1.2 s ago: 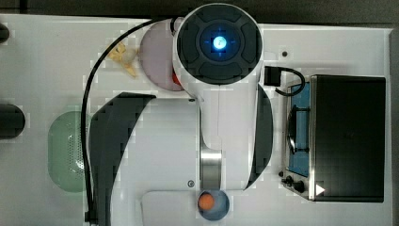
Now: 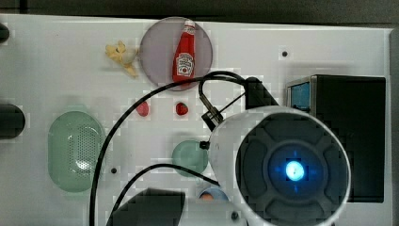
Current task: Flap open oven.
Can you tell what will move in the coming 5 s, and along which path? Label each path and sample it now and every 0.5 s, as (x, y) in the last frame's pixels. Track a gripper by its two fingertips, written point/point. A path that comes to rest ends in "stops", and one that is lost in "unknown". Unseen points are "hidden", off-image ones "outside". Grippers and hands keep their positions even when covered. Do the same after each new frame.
blue oven door with black handle: (300, 129) (300, 129) (300, 129) (300, 129) (300, 129) (300, 129) (300, 129) (293, 129) (283, 128) (272, 128) (266, 127)
gripper: (234, 151)/(222, 135) (241, 153)/(232, 142) (266, 143)/(255, 135) (308, 140)/(296, 137) (316, 143)/(304, 141) (312, 140)/(301, 138) (310, 136)/(300, 135) (303, 132)/(292, 132) (279, 126)/(269, 126) (255, 126)/(246, 127) (246, 125)/(239, 126)

